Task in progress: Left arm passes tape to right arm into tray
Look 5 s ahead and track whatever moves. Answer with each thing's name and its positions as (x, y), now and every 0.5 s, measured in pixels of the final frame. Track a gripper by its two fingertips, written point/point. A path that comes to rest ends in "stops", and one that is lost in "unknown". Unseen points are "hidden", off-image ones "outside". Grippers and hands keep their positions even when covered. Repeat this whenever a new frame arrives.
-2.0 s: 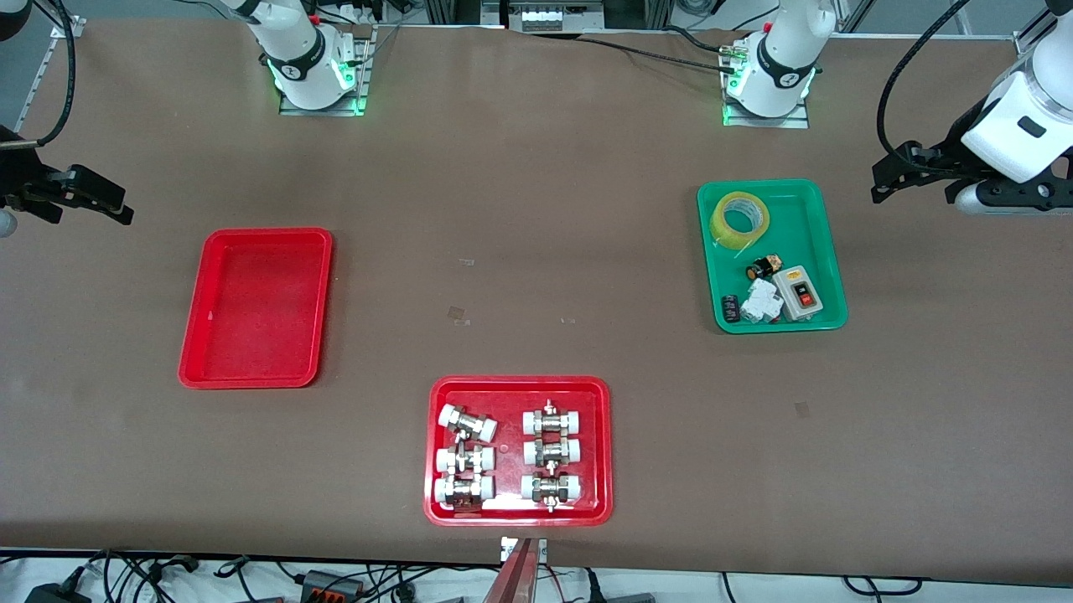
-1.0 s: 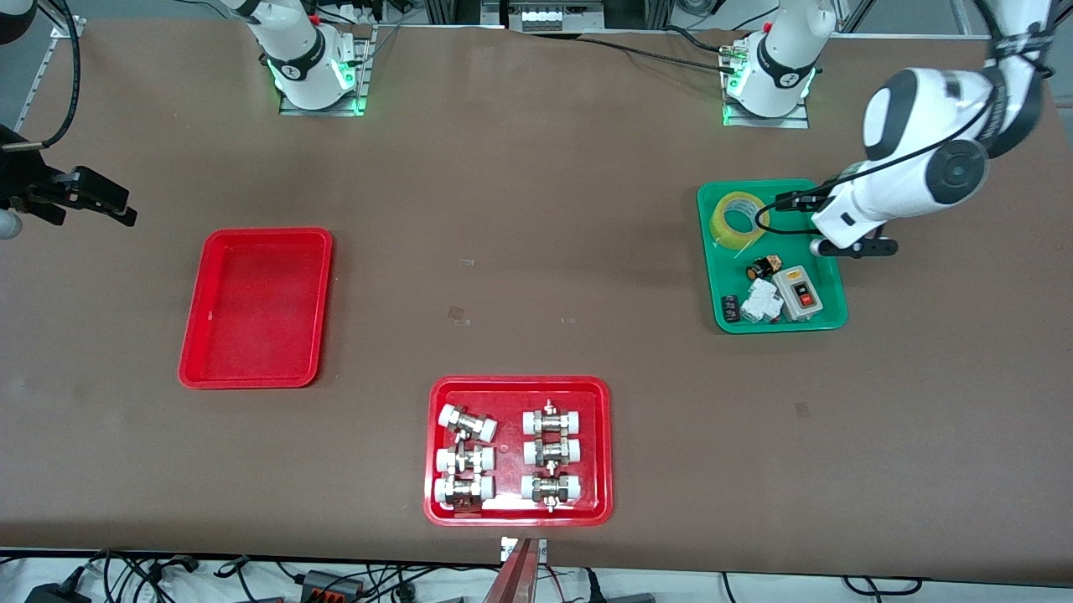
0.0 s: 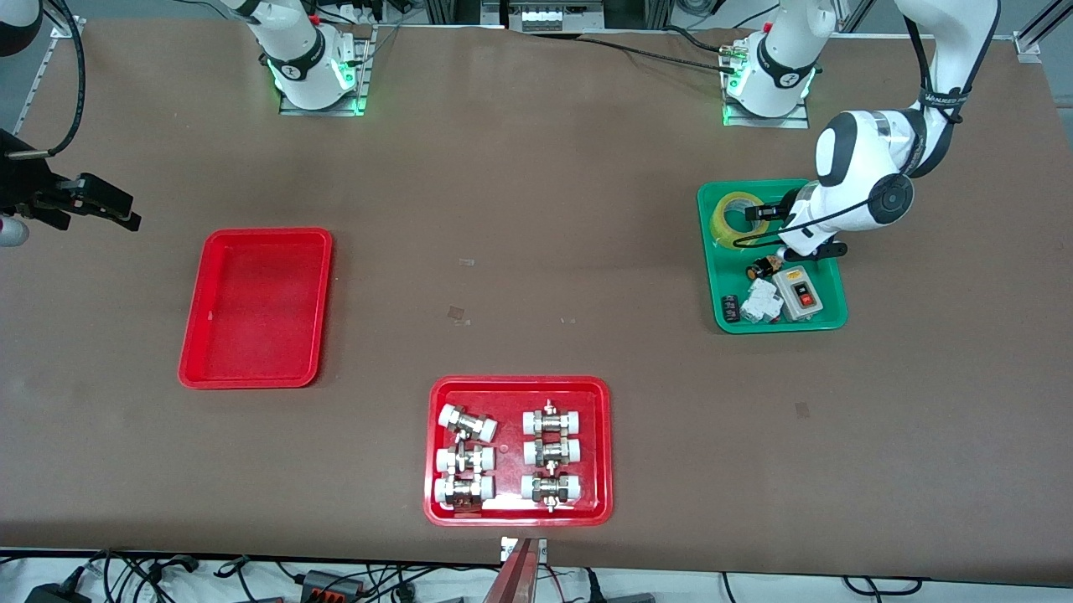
yellow tape roll: (739, 219) (740, 219) (745, 221) (654, 196) (553, 169) (492, 188) (467, 224) (464, 238) (470, 244) stops
robot's left gripper: (747, 215)/(780, 211) (757, 214)/(765, 213) (764, 216)/(772, 215) (749, 204)/(758, 205) (598, 158)/(609, 162) (496, 200)/(506, 200) (482, 219)/(492, 218) (495, 231)/(504, 229) stops
robot's right gripper: (69, 225)/(134, 226) (69, 226)/(134, 227) (68, 226)/(133, 227) (68, 226)/(133, 227) (118, 241)/(177, 240) (246, 237)/(289, 221) (348, 226)/(381, 197) (394, 239)/(427, 210) (412, 252)/(446, 223) (428, 257)/(462, 229) (435, 255)/(466, 230)

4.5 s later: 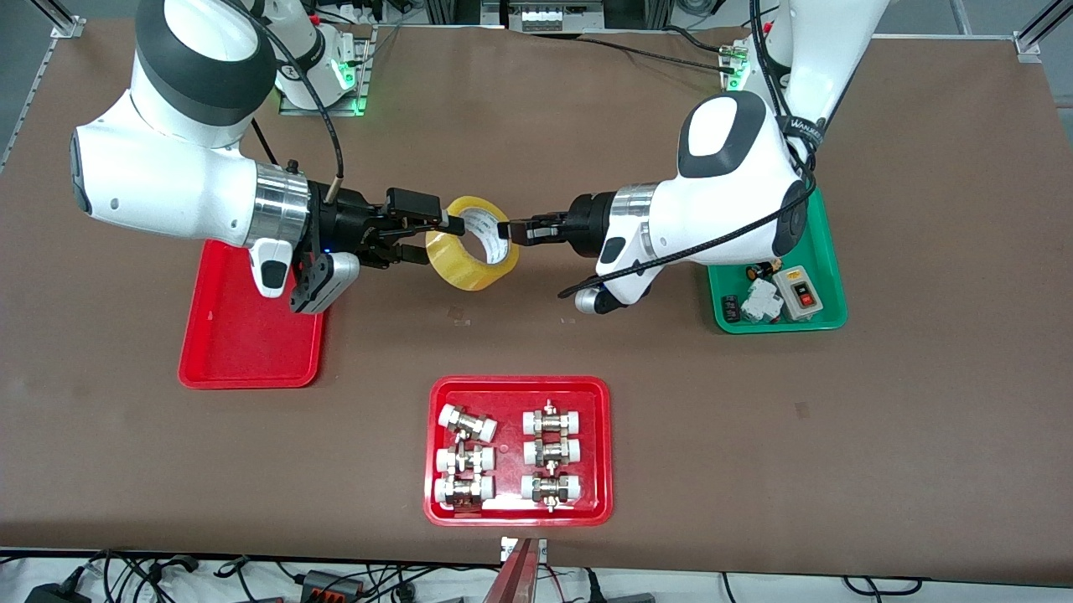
yellow tape roll: (471, 245) (478, 243) (478, 243) (470, 252) (453, 271) (366, 322) (286, 319) (261, 309) stops
robot's left gripper: (498, 231)/(507, 229) (503, 230)/(513, 228) (503, 230)/(513, 228) (503, 230)/(513, 228) (517, 226)/(551, 220) (648, 195)/(696, 203) (793, 192)/(849, 212) (812, 184)/(869, 207) (867, 178)/(934, 199) (883, 180)/(951, 199) (884, 188)/(952, 193)
robot's right gripper: (428, 257)/(462, 230) (436, 255)/(466, 229) (443, 253)/(466, 233) (445, 253)/(465, 236) (441, 257)/(462, 241) (334, 329)/(351, 322) (234, 328)/(242, 326) (237, 315)/(243, 313) (244, 310)/(250, 307) (233, 301)/(245, 296) (198, 311)/(224, 301)

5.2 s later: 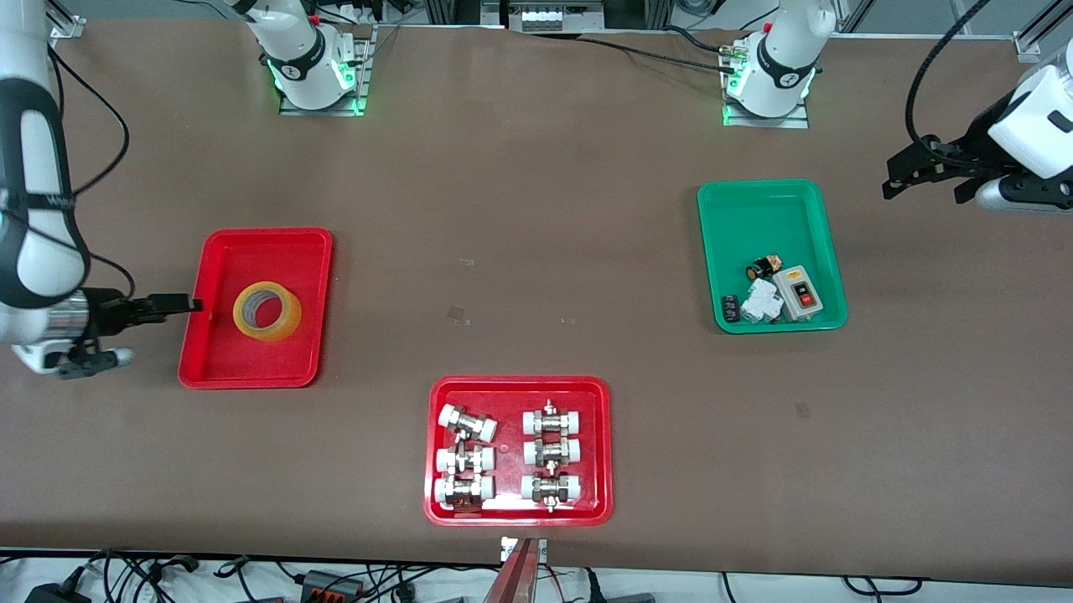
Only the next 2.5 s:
robot's left gripper: (885, 193)/(952, 198) (894, 193)/(962, 197) (904, 196)/(974, 200) stops
robot's right gripper: (162, 316)/(198, 306) (120, 301)/(177, 300) (57, 289)/(125, 291) (46, 300)/(116, 301) (66, 244)/(133, 245) (68, 234)/(135, 235)

